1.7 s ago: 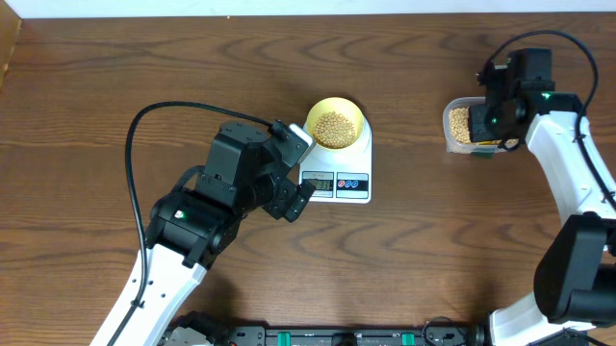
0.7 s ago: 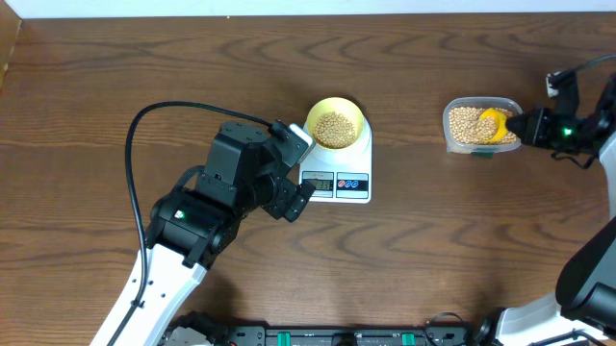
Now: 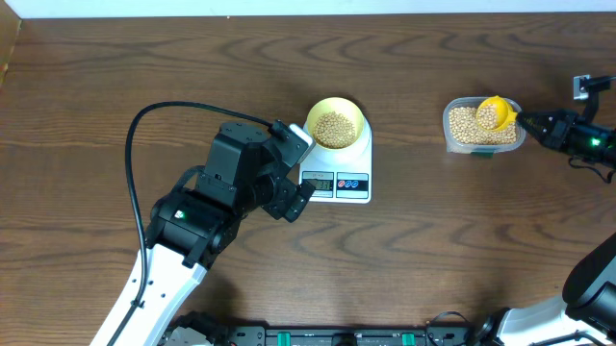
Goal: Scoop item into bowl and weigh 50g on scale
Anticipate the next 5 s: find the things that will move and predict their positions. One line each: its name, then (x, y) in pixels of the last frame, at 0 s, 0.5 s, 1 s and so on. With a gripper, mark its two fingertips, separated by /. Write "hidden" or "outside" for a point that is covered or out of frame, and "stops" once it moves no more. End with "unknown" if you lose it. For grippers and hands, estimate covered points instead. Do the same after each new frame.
yellow plastic scoop: (501, 115) (485, 106) (457, 98) (412, 90) (392, 91) (372, 91) (357, 92) (352, 94) stops
robot's right gripper: (520, 115)/(520, 115) (513, 108)/(513, 108) (478, 99)/(478, 99) (429, 87)/(429, 87) (393, 85)/(393, 85) (376, 89)/(376, 89) (372, 89)/(372, 89) (361, 93)/(361, 93) stops

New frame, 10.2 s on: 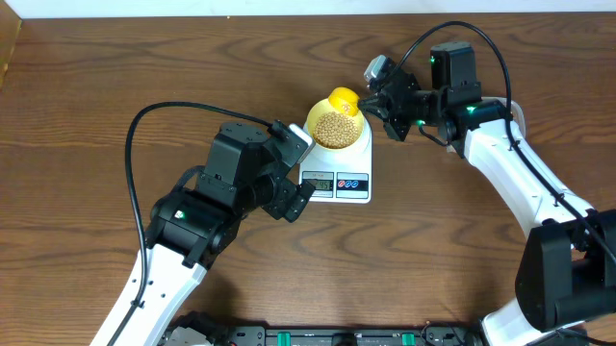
yellow plastic scoop: (348, 102) (348, 104) (347, 106) (347, 106) (347, 104) (347, 102) (347, 100) (347, 101) (348, 96) (354, 79) (352, 78)
robot's right gripper: (360, 105)/(360, 105) (360, 106)/(360, 106) (360, 105)/(360, 105) (359, 105)/(359, 105) (359, 105)/(359, 105) (359, 105)/(359, 105) (360, 105)/(360, 105) (360, 106)/(360, 106) (359, 99)/(359, 99) (370, 77)/(370, 77) (369, 77)/(369, 77)

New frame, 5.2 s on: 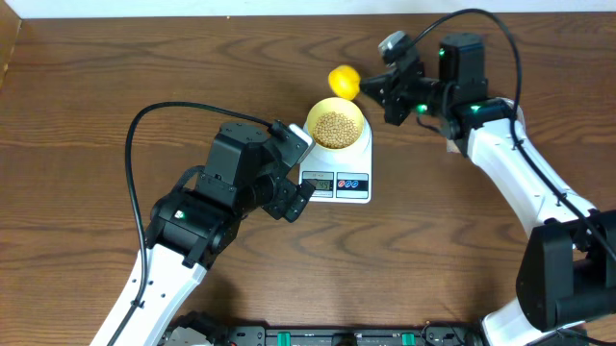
yellow plastic scoop: (349, 83) (345, 108) (346, 117) (347, 124) (345, 124) (345, 127) (345, 128) (344, 125) (343, 113) (341, 104) (338, 87)
robot's right gripper: (360, 89)/(360, 89) (355, 110)/(355, 110) (357, 119)/(357, 119) (357, 124)/(357, 124) (355, 125)/(355, 125) (355, 127)/(355, 127) (355, 128)/(355, 128) (354, 124)/(354, 124) (353, 115)/(353, 115) (353, 114)/(353, 114) (349, 88)/(349, 88)

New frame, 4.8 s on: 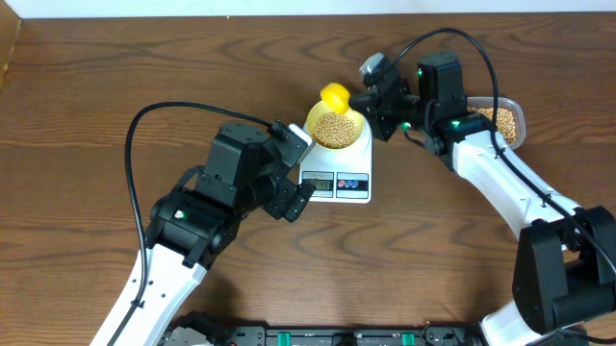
yellow plastic scoop: (340, 99) (359, 70) (425, 73) (478, 96) (505, 116) (509, 126) hidden hidden hidden hidden hidden
robot's right gripper: (350, 100)/(350, 100) (372, 70)/(372, 70) (433, 78)/(433, 78) (480, 108)/(480, 108) (502, 124)/(502, 124) (500, 138)/(500, 138) (482, 132)/(482, 132) (494, 128)/(494, 128) (490, 122)/(490, 122) (486, 122)/(486, 122) (485, 122)/(485, 122)

